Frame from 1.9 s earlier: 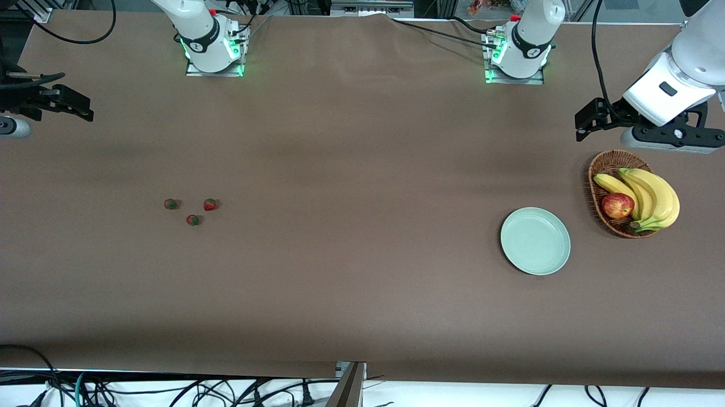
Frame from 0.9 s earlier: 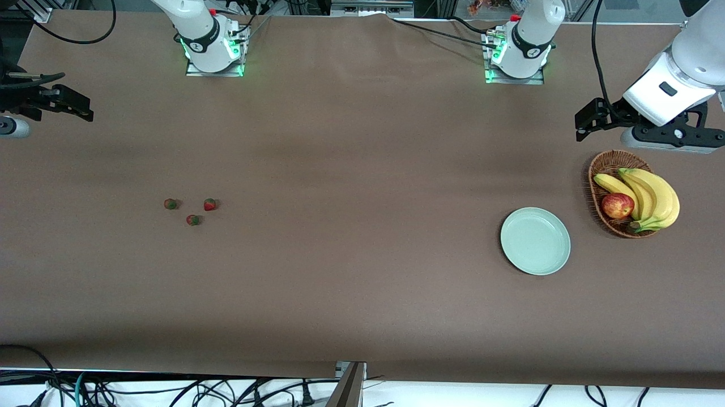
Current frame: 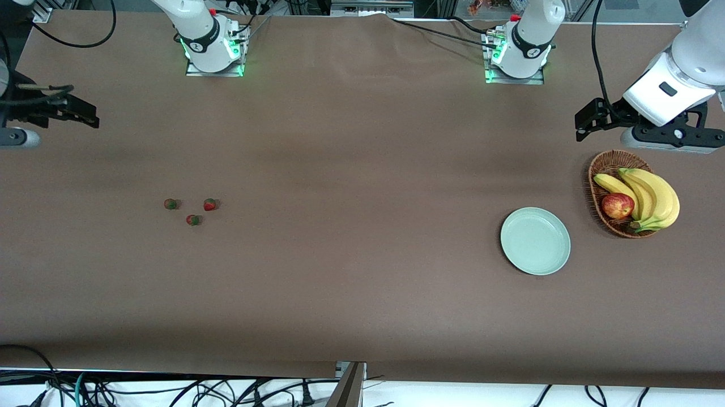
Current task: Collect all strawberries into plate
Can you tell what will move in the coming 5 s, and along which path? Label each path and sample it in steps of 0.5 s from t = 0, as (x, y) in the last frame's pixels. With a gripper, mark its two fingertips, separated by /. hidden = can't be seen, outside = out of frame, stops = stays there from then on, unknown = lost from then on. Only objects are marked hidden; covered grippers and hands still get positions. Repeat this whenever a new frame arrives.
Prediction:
robot's right gripper: (50, 124)/(96, 124) (107, 167)/(146, 164) (151, 204)/(185, 201) (178, 210)/(209, 210) (188, 210)/(217, 211) (196, 207)/(220, 208) (204, 208)/(214, 208) (234, 212)/(244, 213) (321, 208)/(330, 212) (370, 207)/(378, 211) (376, 202)/(390, 209)

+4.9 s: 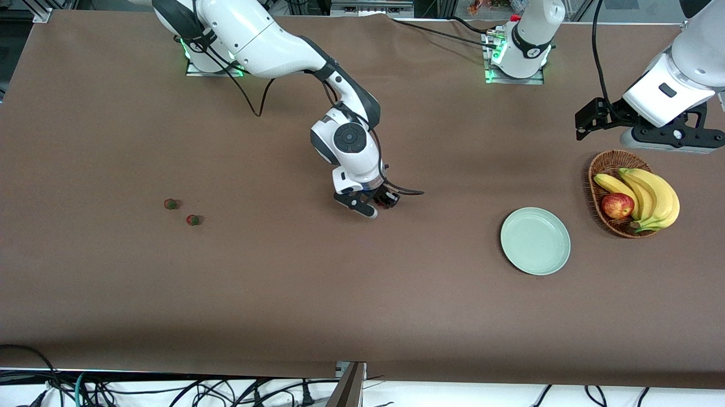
robot's left gripper: (579, 136)/(626, 140) (579, 136)/(626, 140) (580, 137)/(626, 141) (538, 140)/(580, 148) (426, 174)/(460, 179) (374, 192)/(404, 193) (370, 197)/(395, 198) (374, 199)/(392, 200) (377, 201)/(388, 202) (410, 211)/(422, 211) (497, 228)/(509, 231)
robot's right gripper: (378, 202)/(388, 206) (348, 213)/(376, 224) (257, 230)/(290, 233) (179, 232)/(213, 228) (160, 228)/(191, 224) (168, 225)/(198, 221) (176, 221)/(204, 217) (185, 220)/(198, 218) (189, 222)/(200, 220) (219, 220)/(230, 220) (301, 210)/(312, 213)

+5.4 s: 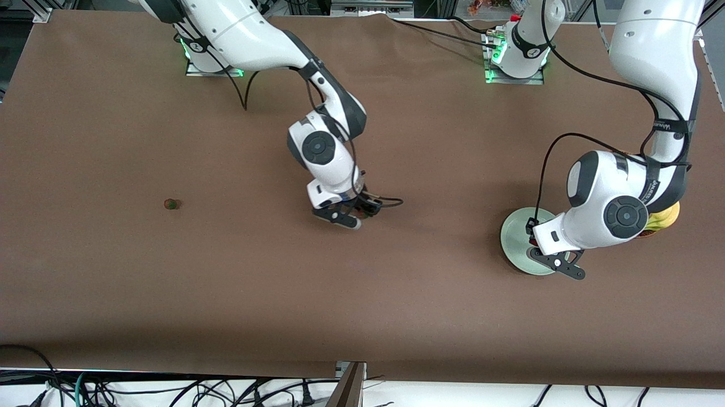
robot's left gripper: (532, 236)/(544, 241) (524, 238)/(535, 244) (518, 231)/(546, 247) (475, 216)/(505, 227) (396, 208)/(426, 204) (376, 206)/(405, 200) (377, 207)/(403, 202) (378, 206)/(399, 201) (391, 210)/(401, 207) (454, 221)/(465, 219) (516, 232)/(527, 235)
robot's right gripper: (359, 211)/(370, 214) (384, 202)/(394, 205) (357, 211)/(385, 219) (250, 220)/(282, 225) (167, 219)/(201, 222) (154, 217)/(186, 220) (153, 215)/(182, 215) (150, 209)/(180, 209) (152, 205)/(180, 204) (162, 203)/(172, 203) (196, 204)/(205, 204)

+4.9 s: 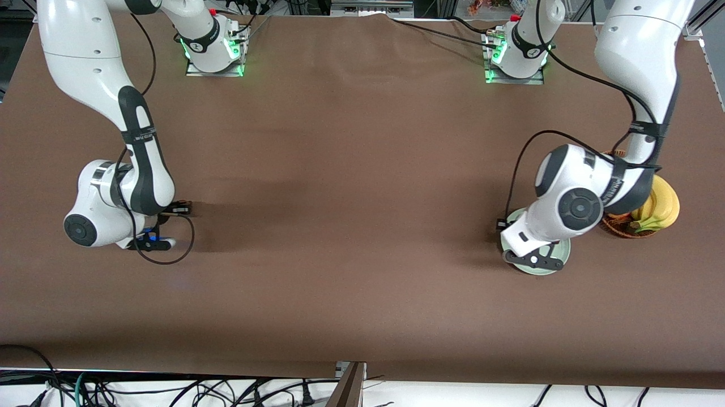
robot's left gripper: (508, 232)/(519, 234) (519, 230)/(529, 234) (517, 230)/(536, 239) (509, 227)/(537, 241) (498, 207)/(527, 220) (456, 199)/(487, 205) (409, 201)/(438, 196) (394, 201)/(420, 191) (395, 203)/(416, 195) (395, 197)/(405, 194) (434, 201)/(444, 199)
robot's right gripper: (180, 204)/(190, 204) (267, 202)/(277, 206) (345, 202)/(353, 208) (394, 195)/(401, 201) (387, 197)/(406, 207) (300, 221)/(331, 227) (196, 220)/(233, 218) (109, 172)/(152, 169) (48, 121)/(95, 122) (67, 127)/(113, 128) (63, 130)/(109, 131)

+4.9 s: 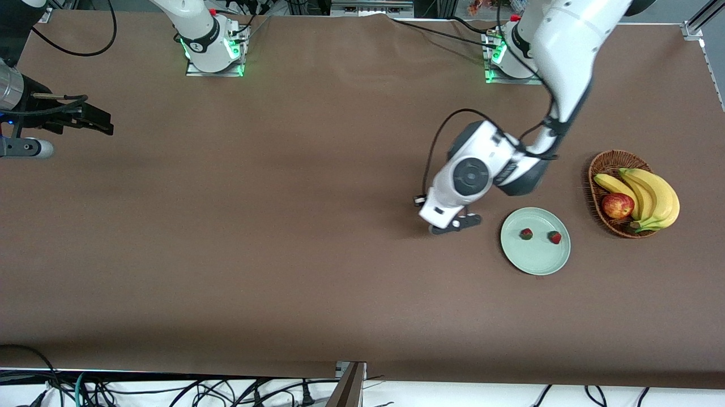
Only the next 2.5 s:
robot's left gripper: (425, 201)/(435, 198) (505, 215)/(516, 216) (531, 233)/(541, 239) (522, 225)/(550, 245) (548, 185)/(587, 202) (587, 160)/(635, 167)

